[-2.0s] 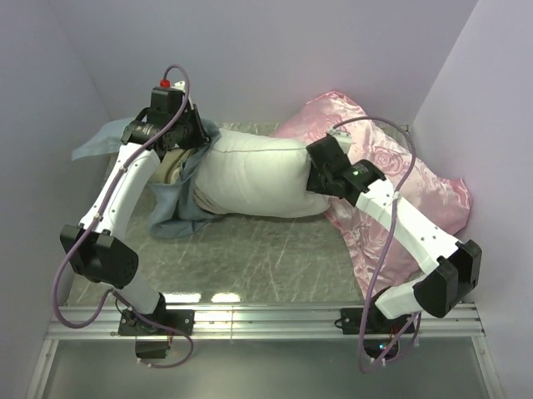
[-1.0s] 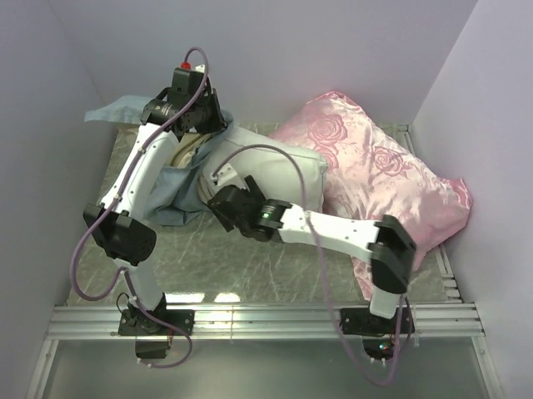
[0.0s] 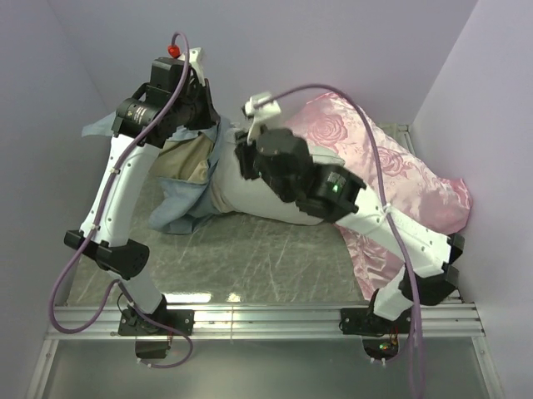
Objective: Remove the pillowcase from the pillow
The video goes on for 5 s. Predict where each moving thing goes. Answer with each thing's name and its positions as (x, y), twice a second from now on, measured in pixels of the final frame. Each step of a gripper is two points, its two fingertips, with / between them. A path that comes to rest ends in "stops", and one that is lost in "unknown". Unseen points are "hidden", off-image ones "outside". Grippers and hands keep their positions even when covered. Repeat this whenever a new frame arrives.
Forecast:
white pillow: (260, 175) (261, 173) (261, 173) (266, 190) (255, 253) (263, 247) (265, 242) (267, 241) (264, 238) (259, 238) (259, 236)
blue and tan pillowcase: (175, 166) (173, 166) (172, 166) (172, 182) (169, 249) (182, 244) (186, 239) (190, 236) (189, 232) (193, 223) (197, 214)
robot's left gripper: (219, 118)/(219, 118) (220, 118)/(220, 118) (221, 119)/(221, 119) (218, 116)/(219, 116) (200, 146)/(219, 143) (159, 184)/(180, 169) (143, 240)/(157, 209) (156, 254)/(165, 224) (143, 222)/(143, 222) (143, 203)/(143, 203) (147, 191)/(147, 191)
robot's right gripper: (232, 155)/(240, 151) (205, 225)/(223, 215) (202, 214)/(209, 211) (208, 179)/(208, 179) (232, 193)/(232, 193) (268, 205)/(268, 205) (273, 199)/(273, 199) (274, 196)/(274, 196) (275, 196)/(275, 196) (254, 233)/(273, 224) (254, 248)/(268, 239)

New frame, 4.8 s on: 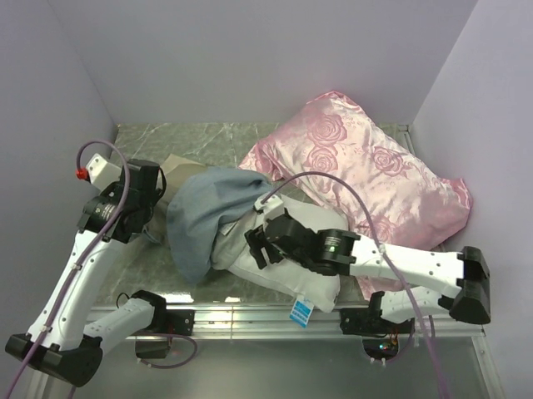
white pillow: (260, 238) (258, 233) (276, 218) (287, 213) (303, 212) (356, 206) (333, 205) (262, 223) (247, 226) stops
blue and tan pillowcase: (198, 216) (196, 210) (178, 198) (170, 195) (166, 202) (165, 208) (142, 200) (125, 197) (117, 198) (113, 197) (112, 195)
robot's left gripper: (146, 193)/(146, 193) (138, 179)/(138, 179) (112, 170)/(112, 170) (111, 175)/(111, 175) (114, 187)/(114, 187) (98, 185)/(98, 185) (76, 149)/(76, 149) (127, 197)/(127, 197) (134, 218)/(149, 196) (130, 194)/(153, 175) (144, 192)/(170, 183)
robot's right gripper: (252, 251)/(273, 237) (269, 232)/(269, 232) (311, 190)/(311, 190) (330, 179)/(330, 179) (354, 177)/(354, 177) (408, 170)/(408, 170) (335, 174)/(335, 174) (271, 246)/(271, 246) (257, 246)/(261, 246) (248, 239)/(269, 234) (298, 227)/(317, 226)

